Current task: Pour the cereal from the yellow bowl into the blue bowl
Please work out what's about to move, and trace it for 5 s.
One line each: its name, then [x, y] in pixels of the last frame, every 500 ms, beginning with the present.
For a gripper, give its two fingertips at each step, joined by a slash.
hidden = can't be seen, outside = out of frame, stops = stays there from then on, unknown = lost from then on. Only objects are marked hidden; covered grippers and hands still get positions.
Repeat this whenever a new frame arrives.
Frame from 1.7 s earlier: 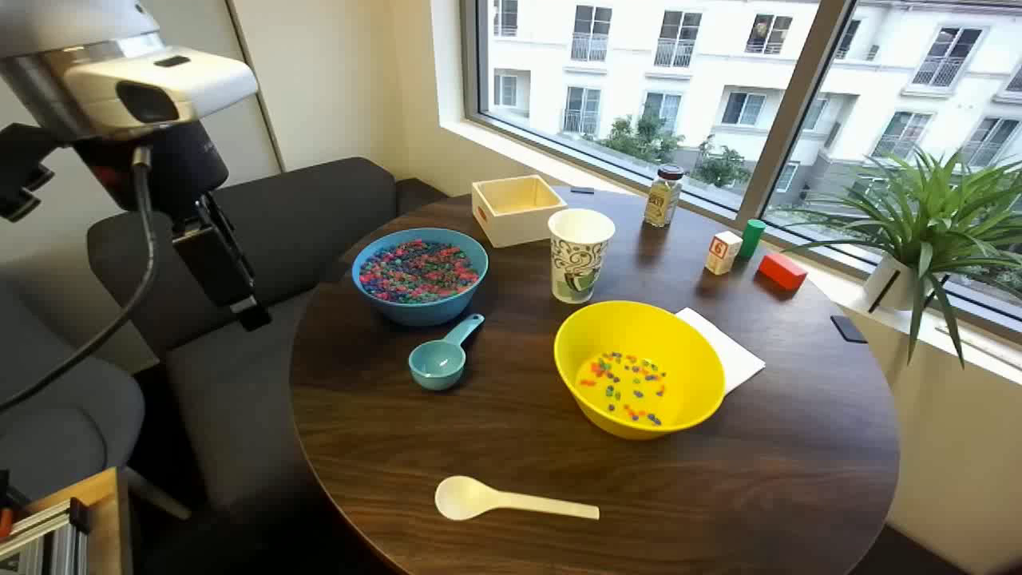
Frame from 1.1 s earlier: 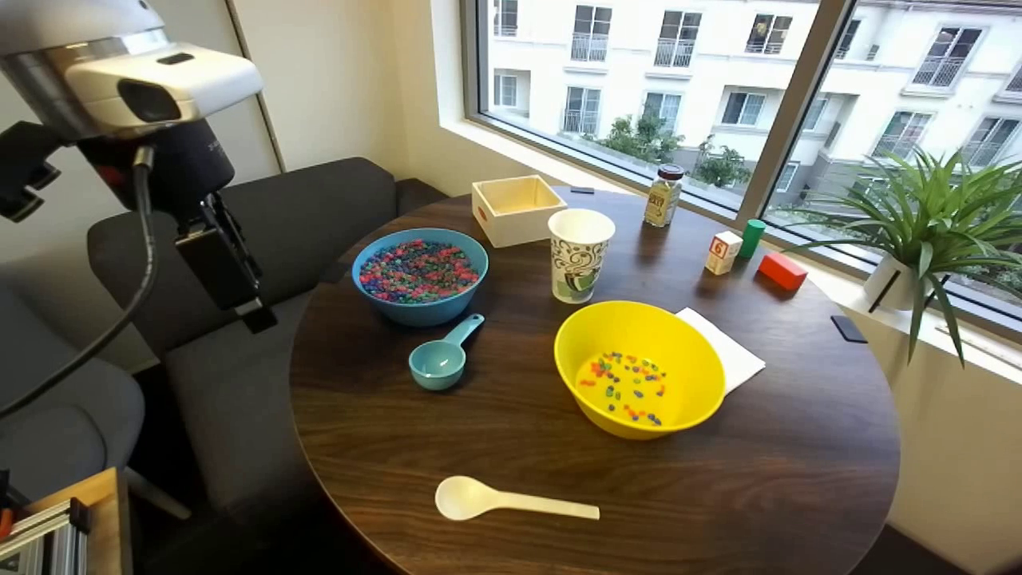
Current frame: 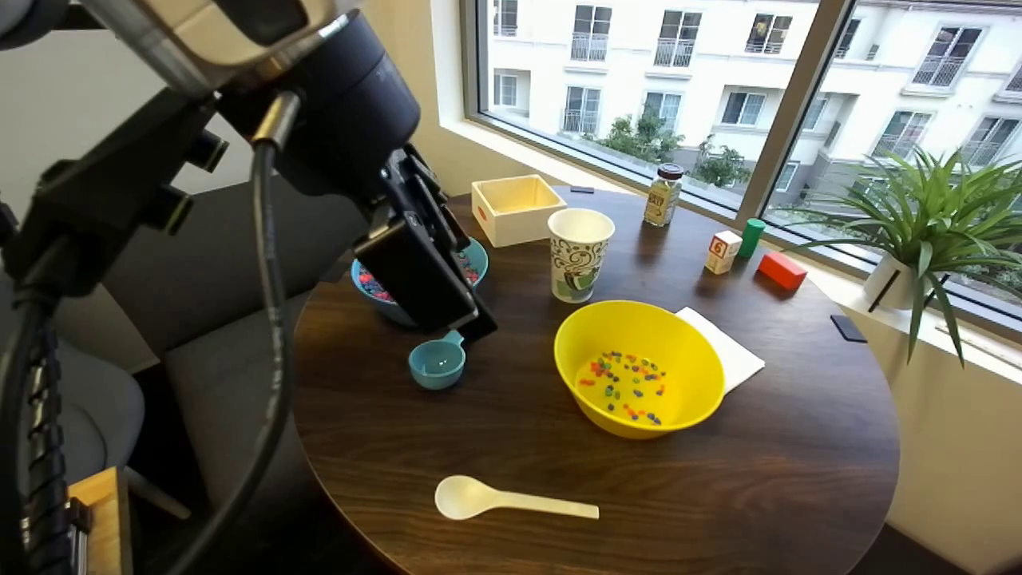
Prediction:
yellow bowl: [639, 369] [639, 369] [639, 369] [639, 369] [639, 369] [639, 369] [639, 369] [639, 369] [638, 366] [645, 355] [648, 340]
gripper: [486, 331]/[461, 255] [535, 342]/[501, 256] [611, 348]/[555, 269] [645, 336]/[594, 266] [681, 378]/[636, 302] [682, 379]/[641, 301] [708, 428]/[670, 343] [711, 445]/[673, 363] [699, 447]/[674, 392] [692, 424]/[688, 415] [699, 409]/[696, 403]

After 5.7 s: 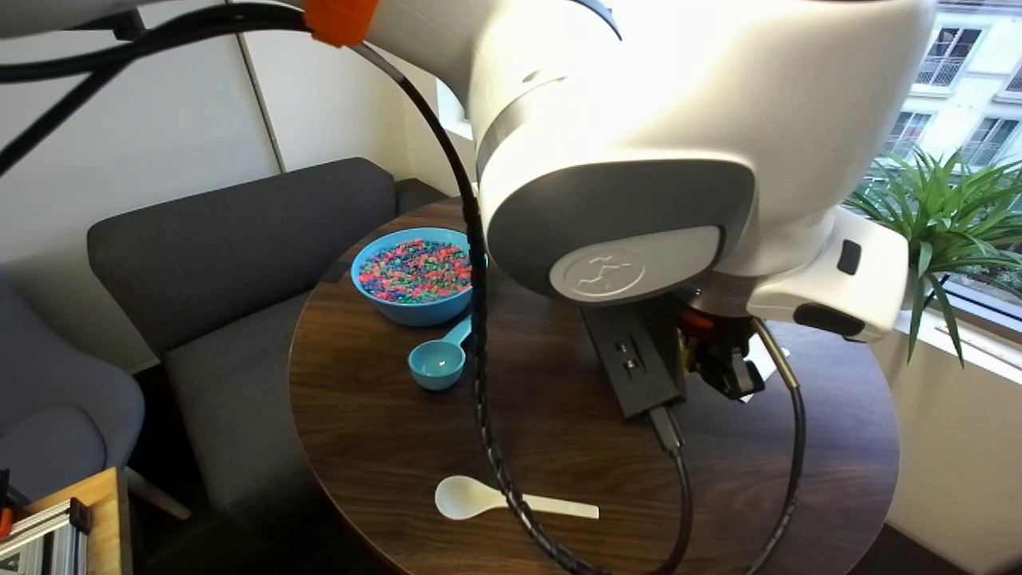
yellow bowl: [647, 315] [620, 291] [593, 268] [567, 245] [537, 238] [507, 230] [476, 228] [453, 240] [439, 239] [446, 227] [455, 218]
gripper: [695, 369]/[693, 364] [706, 337]/[703, 333] [678, 298]/[675, 294] [612, 266]/[609, 263] [570, 248]/[566, 245] [545, 234]/[541, 231] [531, 233]/[527, 230] [503, 237]/[499, 235] [482, 220]/[479, 219] [491, 203]/[488, 203] [496, 188]/[493, 190]

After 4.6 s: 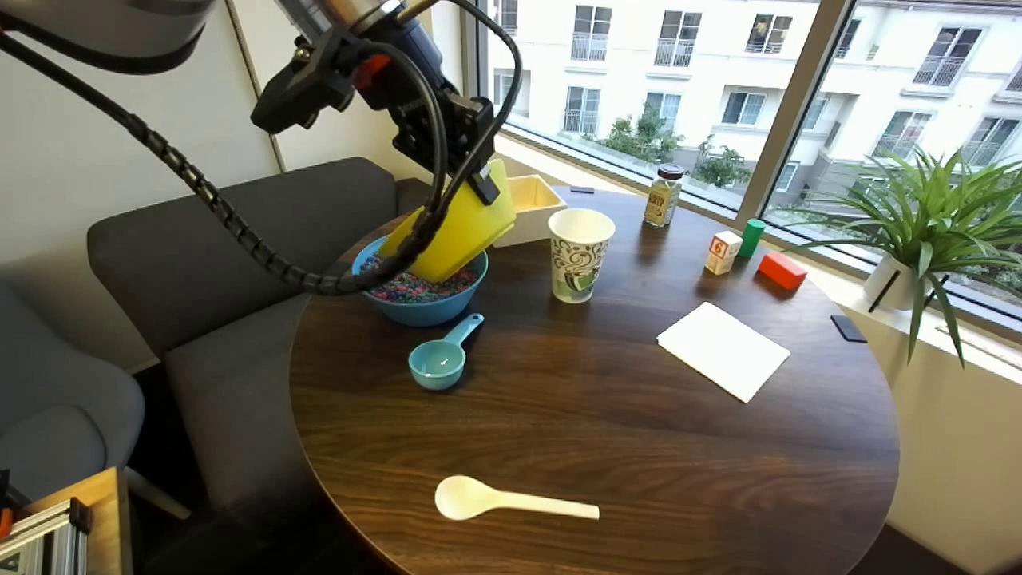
yellow bowl: [449, 224] [456, 216] [463, 204] [463, 198] [457, 203] [457, 198] [457, 193] [459, 187] [465, 177] stops
gripper: [493, 200]/[490, 201] [497, 185]/[494, 186] [499, 165]/[496, 167] [493, 153]/[490, 156] [482, 151]/[479, 154] [479, 138]/[476, 141] [473, 128]/[471, 132] [469, 121]/[467, 126] [469, 103]/[468, 108] stops

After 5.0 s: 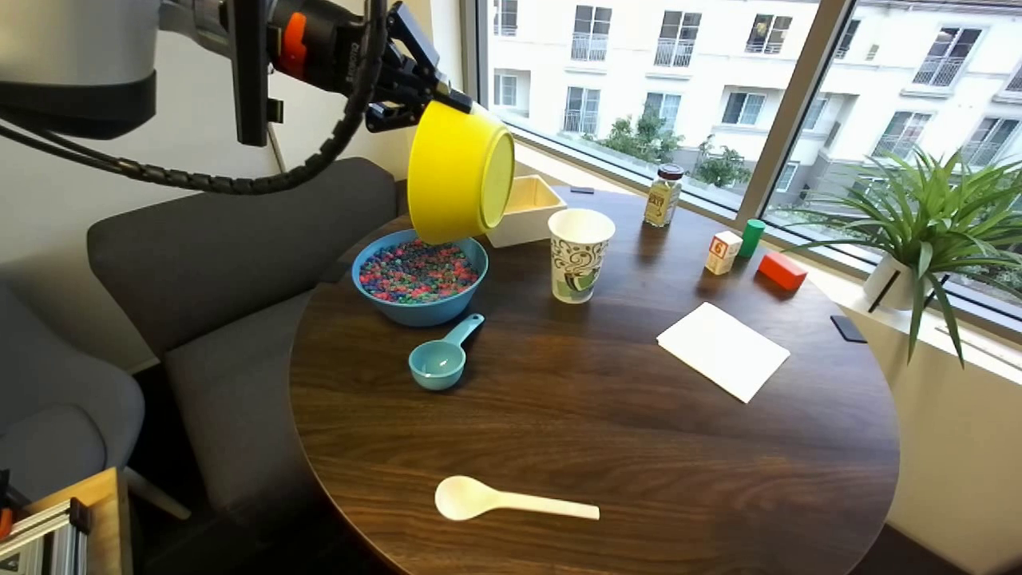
yellow bowl: [460, 172] [466, 141] [466, 144] [488, 160] [521, 180] [549, 233] [575, 275] [587, 310] [602, 342] [607, 349] [613, 356]
gripper: [471, 105]/[469, 109] [493, 94]/[490, 97] [503, 121]/[500, 121] [529, 156]/[526, 154] [559, 202]/[556, 198] [577, 276]/[575, 271] [597, 333]/[596, 327] [613, 372]/[612, 366] [612, 403]/[611, 397] [623, 425]/[622, 420] [626, 427]/[625, 421]

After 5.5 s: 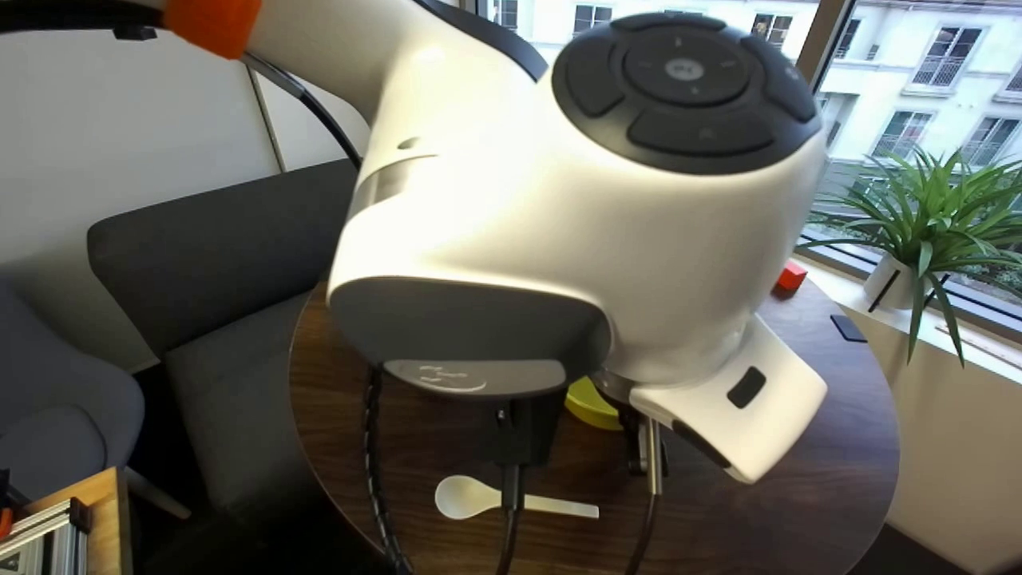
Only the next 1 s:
gripper: [636, 438]/[631, 390] [643, 407]/[632, 319] [631, 376]/[630, 292]

